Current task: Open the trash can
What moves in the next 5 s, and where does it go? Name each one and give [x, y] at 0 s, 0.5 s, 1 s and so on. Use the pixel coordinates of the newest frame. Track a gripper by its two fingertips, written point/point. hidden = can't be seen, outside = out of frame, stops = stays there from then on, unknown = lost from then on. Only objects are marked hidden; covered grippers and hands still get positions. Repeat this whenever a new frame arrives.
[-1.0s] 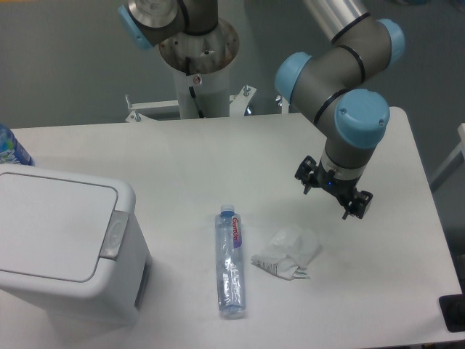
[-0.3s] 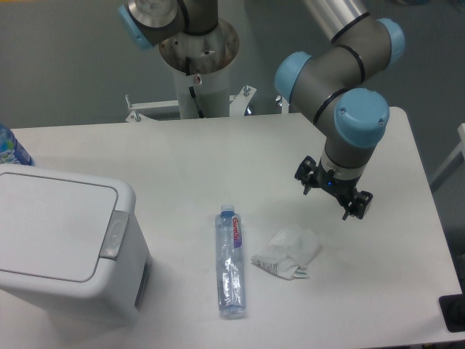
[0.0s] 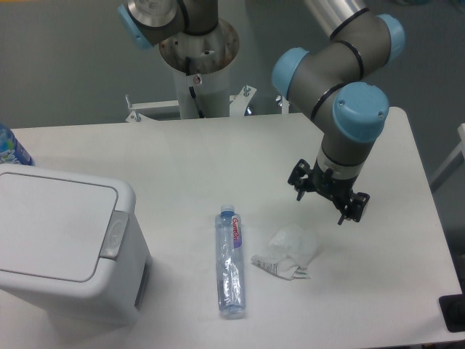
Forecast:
gripper: [341, 219]/[304, 198] [319, 232]/[275, 213] [303, 228]/[256, 211] [300, 221]/[250, 207] [292, 208]/[238, 199] [273, 205]/[218, 195] [235, 209]/[178, 197] [185, 243]/[127, 227] [166, 252]/[111, 233] stops

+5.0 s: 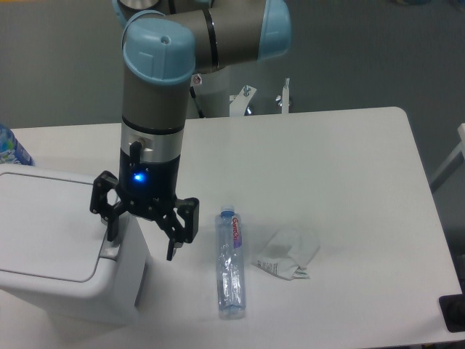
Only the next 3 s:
gripper: [167, 255]/[112, 237] [171, 259]/[117, 242] [171, 259]/[118, 242] [170, 256]/[116, 240] [190, 257]/[134, 242] [308, 251]/[252, 242] [370, 227]/[322, 212]

